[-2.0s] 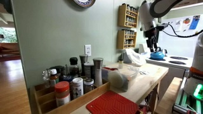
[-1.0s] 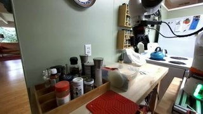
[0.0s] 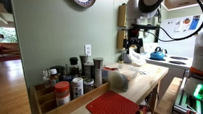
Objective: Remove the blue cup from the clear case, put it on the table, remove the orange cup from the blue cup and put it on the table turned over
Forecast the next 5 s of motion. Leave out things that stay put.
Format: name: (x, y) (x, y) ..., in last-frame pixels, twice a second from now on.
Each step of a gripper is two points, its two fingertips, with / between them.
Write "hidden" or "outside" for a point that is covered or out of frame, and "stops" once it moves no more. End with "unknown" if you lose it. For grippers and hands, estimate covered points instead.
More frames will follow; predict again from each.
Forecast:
blue cup: (106, 72) (106, 72) (106, 72) (106, 72) (106, 72) (106, 72) (105, 71) (105, 66) (106, 56) (112, 53) (116, 53)
orange cup: (107, 71) (107, 71) (107, 71) (107, 71) (107, 71) (107, 70) (106, 70) (105, 65) (107, 55) (114, 52) (117, 52)
gripper: (138, 53)/(128, 54) (123, 62)/(112, 61) (118, 66)/(108, 66) (113, 68)/(105, 68) (113, 69)/(107, 70) (112, 71)/(108, 71) (111, 70)/(110, 70) (110, 65)/(109, 65) (111, 54)/(111, 54) (120, 51)/(119, 51) (121, 51)/(121, 51)

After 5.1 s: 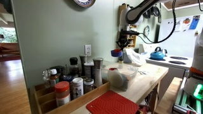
blue cup: (116, 54) (125, 58) (132, 63) (132, 67) stops
orange cup: (117, 52) (126, 57) (132, 62) (132, 66) (132, 67) (132, 67) (132, 67) (132, 67) (132, 67) stops
gripper: (122, 51)/(121, 51) (130, 56)/(129, 56) (135, 61)/(135, 61) (135, 64)/(135, 64) (134, 65)/(132, 65) (136, 63)/(131, 63) (136, 63)/(128, 63) (133, 64)/(127, 64) (132, 66)/(128, 66) (130, 66)/(130, 66) (129, 64)/(129, 64)

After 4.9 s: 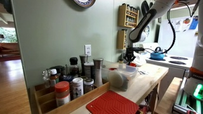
orange cup: (133, 66) (134, 62) (138, 62) (138, 64) (135, 65) (130, 67) (127, 69) (127, 69) (127, 70) (128, 70) (130, 70)
gripper: (129, 65)/(129, 65) (132, 60)/(131, 60) (136, 60)/(136, 60) (137, 61)/(137, 61) (131, 62)/(131, 62) (127, 64)/(127, 63) (126, 66)/(126, 66) (126, 66)/(126, 66) (125, 66)/(124, 66) (128, 70)/(124, 66) (131, 68)/(124, 63)

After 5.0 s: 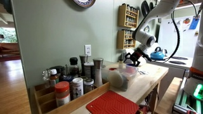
gripper: (131, 68)/(124, 63) (132, 67)/(124, 64) (135, 67)/(126, 65) (134, 66)/(127, 65) (136, 61)/(131, 61) (134, 60)/(132, 60) (133, 60)/(134, 60) (134, 64)/(140, 65) (131, 65)/(140, 66) (131, 65)/(139, 66) (128, 66)/(137, 68)

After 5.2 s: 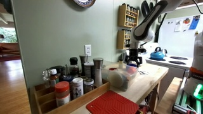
orange cup: (132, 70) (132, 70) (132, 70) (132, 70) (132, 70) (134, 72) (134, 74) (134, 75) (133, 74) (134, 73) (135, 73)
gripper: (128, 67)/(137, 69) (128, 69)/(137, 71) (129, 70)/(138, 72) (130, 71)/(137, 72) (129, 71)/(137, 72) (130, 71)/(137, 72) (130, 72)/(138, 73) (130, 73)/(138, 74) (129, 73)/(136, 74) stops

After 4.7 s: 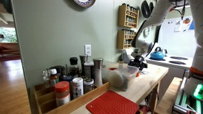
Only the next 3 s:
gripper: (129, 72)/(136, 73) (128, 70)/(137, 72) (128, 66)/(138, 67) (126, 58)/(135, 60) (128, 54)/(135, 56) (133, 52)/(138, 53) (137, 51)/(141, 52)

